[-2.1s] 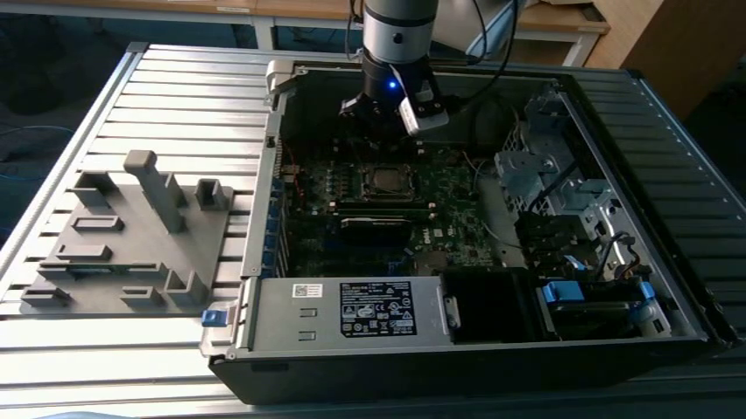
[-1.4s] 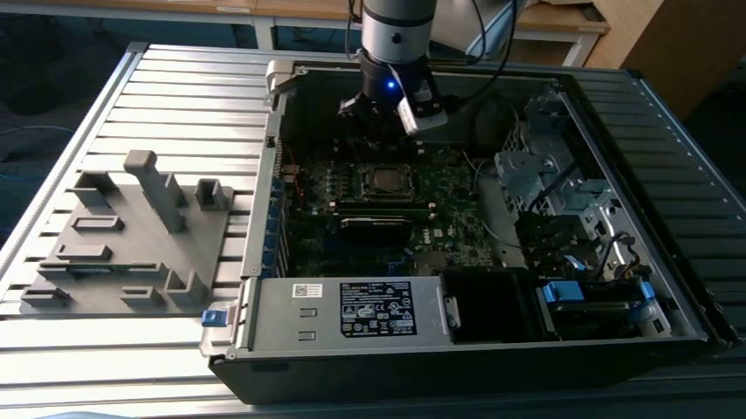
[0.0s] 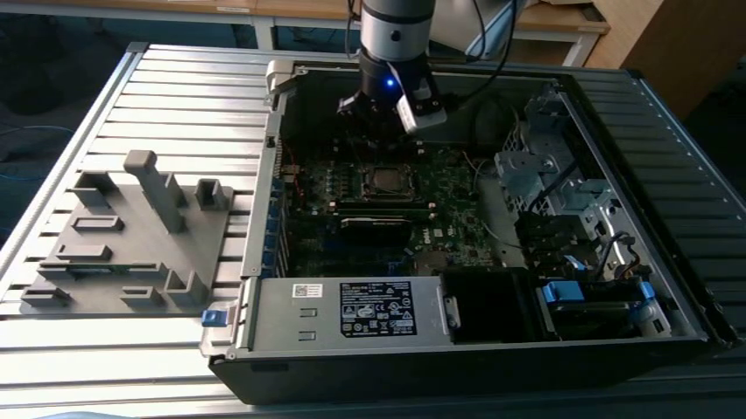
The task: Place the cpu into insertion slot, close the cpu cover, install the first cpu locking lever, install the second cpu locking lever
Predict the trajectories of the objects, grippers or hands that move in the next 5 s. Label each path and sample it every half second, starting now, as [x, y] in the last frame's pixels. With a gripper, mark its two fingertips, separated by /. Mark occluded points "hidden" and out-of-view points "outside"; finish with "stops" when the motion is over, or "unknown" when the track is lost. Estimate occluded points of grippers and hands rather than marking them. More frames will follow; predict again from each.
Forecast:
gripper: [383, 161]/[383, 161] [383, 160]/[383, 160] [383, 159]/[383, 159] [383, 158]/[383, 158] [383, 157]/[383, 157] [383, 155]/[383, 155] [383, 155]/[383, 155] [378, 155]/[378, 155] [372, 156]/[372, 156] stops

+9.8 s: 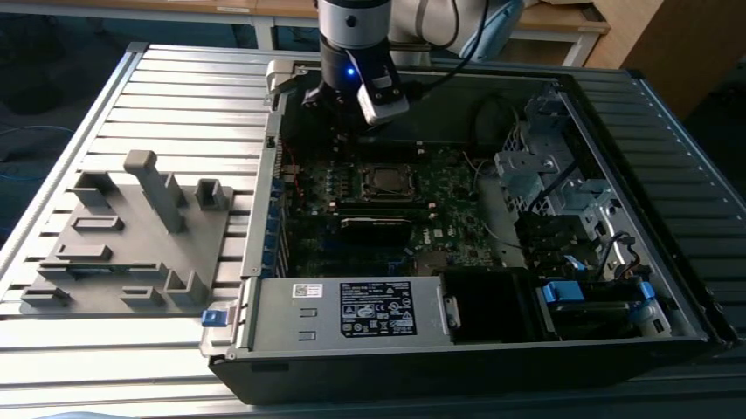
gripper: [355, 156]/[355, 156] [355, 154]/[355, 154] [355, 154]/[355, 154] [352, 155]/[352, 155] [350, 155]/[350, 155] [350, 153]/[350, 153] [349, 150]/[349, 150] [346, 146]/[346, 146] [344, 142]/[344, 142] stops

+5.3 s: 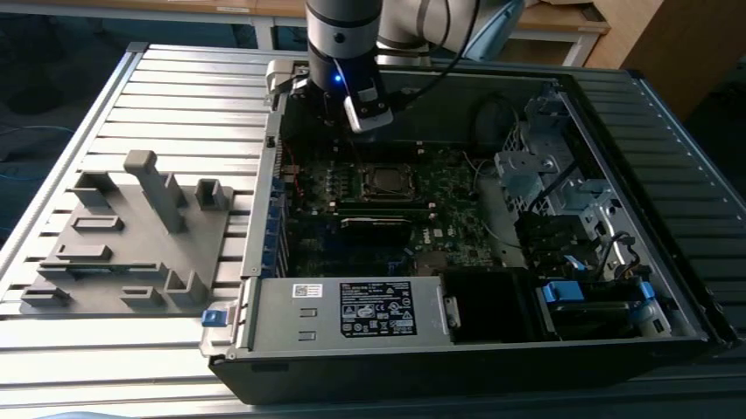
metal cpu locking lever: [353, 147] [355, 146] [356, 145] [360, 146] [366, 148] [372, 150] [378, 152] stops
gripper: [341, 138]/[341, 138] [342, 139]/[341, 139] [346, 140]/[346, 140] [356, 140]/[356, 140] [366, 140]/[365, 140] [370, 140]/[369, 140] stops

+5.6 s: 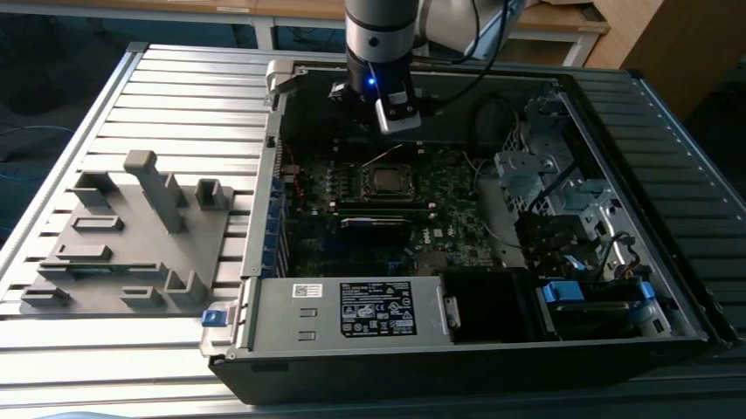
gripper: [375, 141]/[375, 141] [375, 143]/[375, 143] [375, 144]/[375, 144] [375, 148]/[375, 148] [379, 150]/[379, 149] [381, 150]/[381, 150] [381, 153]/[381, 153] [384, 153]/[384, 153] stops

